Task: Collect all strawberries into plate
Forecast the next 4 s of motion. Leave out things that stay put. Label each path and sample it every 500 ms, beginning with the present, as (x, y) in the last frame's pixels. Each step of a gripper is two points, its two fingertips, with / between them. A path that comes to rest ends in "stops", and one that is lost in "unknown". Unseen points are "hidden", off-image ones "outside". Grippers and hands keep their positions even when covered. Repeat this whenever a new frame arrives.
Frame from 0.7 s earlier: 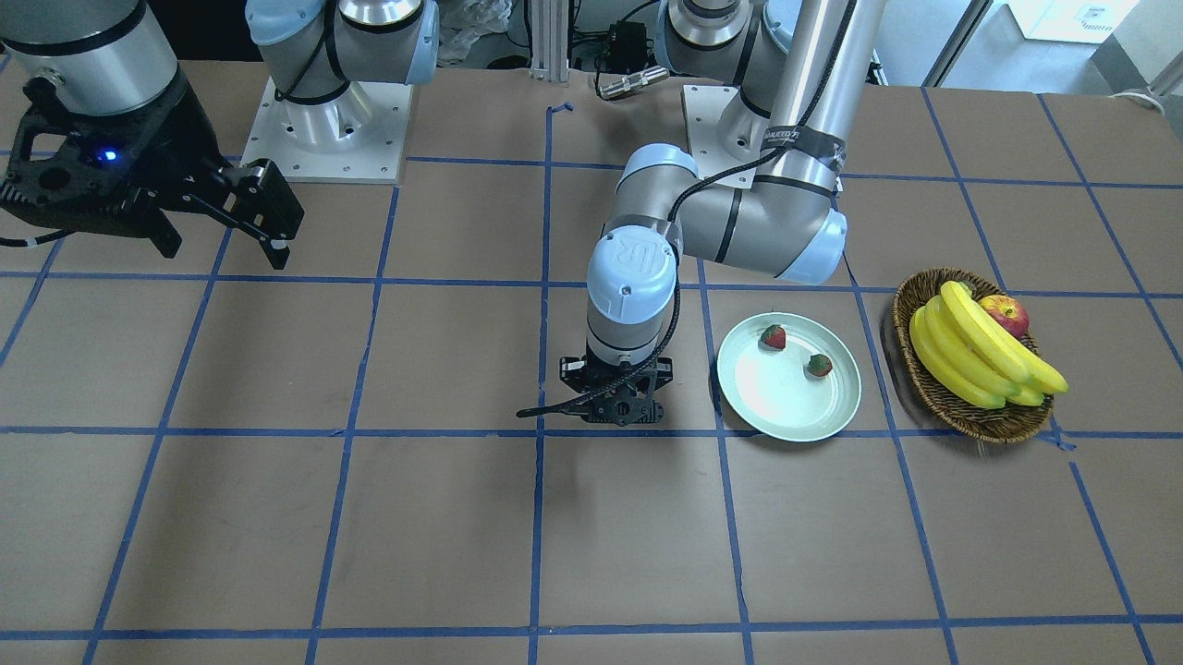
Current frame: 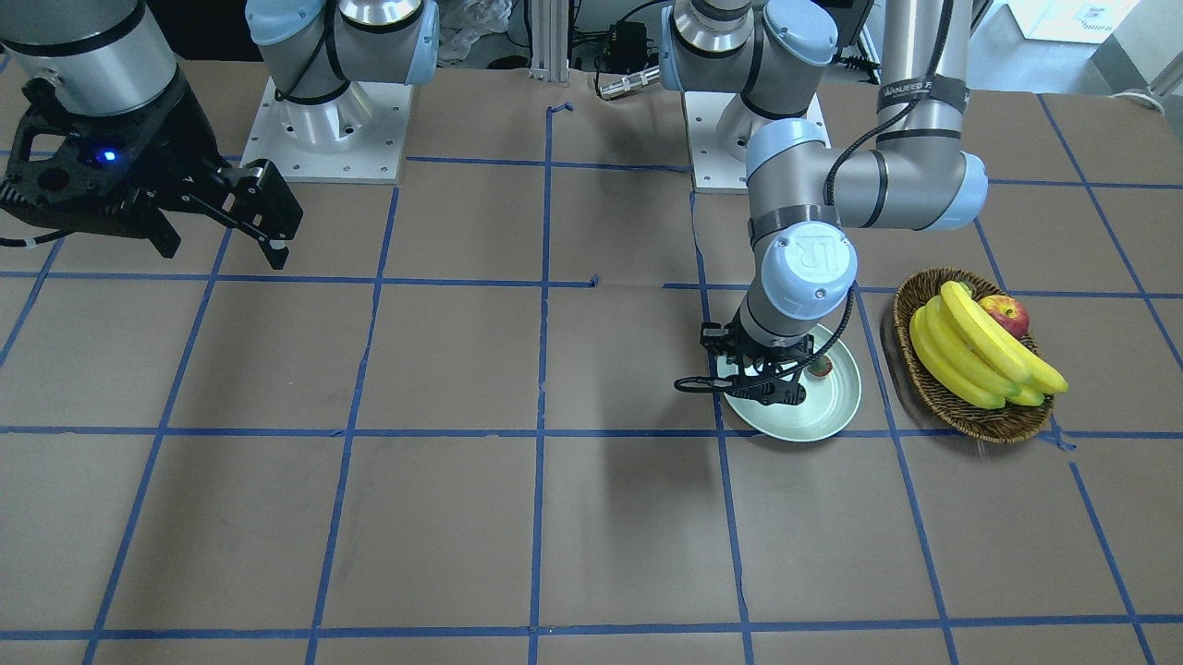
robot's left gripper: (752, 360)/(729, 358) (778, 361)/(752, 358) (822, 365)/(751, 357) (849, 311)/(762, 302) (838, 254)/(746, 245) (827, 244)/(736, 235) (832, 207)/(743, 200) (861, 220)/(769, 219) (864, 231)/(770, 229)

